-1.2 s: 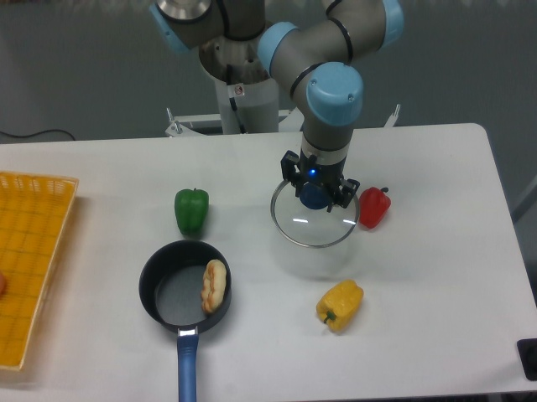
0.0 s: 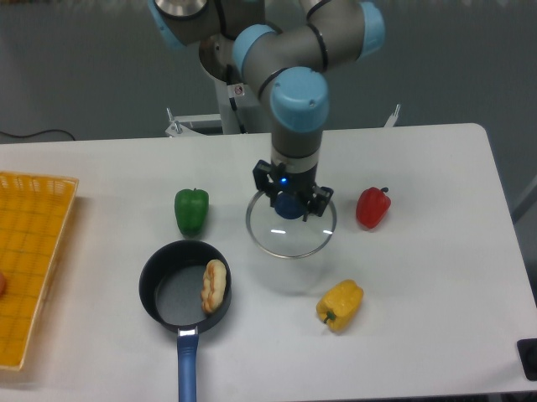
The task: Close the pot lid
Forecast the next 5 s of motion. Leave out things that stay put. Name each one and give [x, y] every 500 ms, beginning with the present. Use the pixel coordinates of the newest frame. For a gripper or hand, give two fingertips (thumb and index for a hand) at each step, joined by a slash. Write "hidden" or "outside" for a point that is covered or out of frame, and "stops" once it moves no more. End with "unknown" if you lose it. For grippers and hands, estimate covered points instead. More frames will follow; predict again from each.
glass pot lid with blue knob: [291, 222] [259, 233] [230, 250] [216, 262] [203, 272] [194, 275] [190, 277] [187, 279] stops
gripper: [302, 217]/[279, 207] [271, 227]/[247, 217] [241, 245]/[217, 236] [226, 260]/[201, 251] [216, 269]/[192, 260] [202, 274]/[177, 267] [201, 275]/[176, 267] [197, 278]/[172, 271] [194, 278]/[170, 271] stops

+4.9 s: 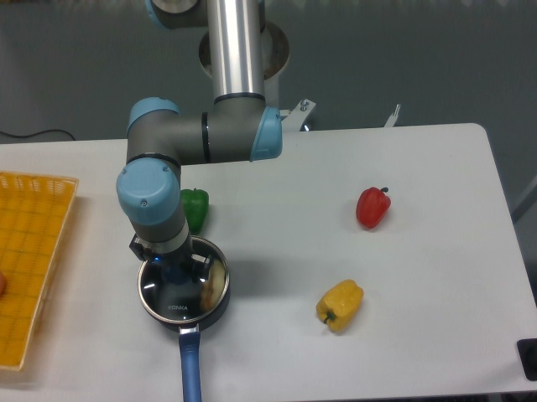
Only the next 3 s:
human hand: outside outside outside outside outside [257, 348]/[279, 327] [322, 317]/[350, 300]
gripper: [192, 279]/[167, 272] [192, 279]/[167, 272] [194, 279]/[167, 271] [200, 280]/[160, 268] [207, 273]/[162, 260] [237, 259]/[194, 240] [304, 223]/[267, 195]

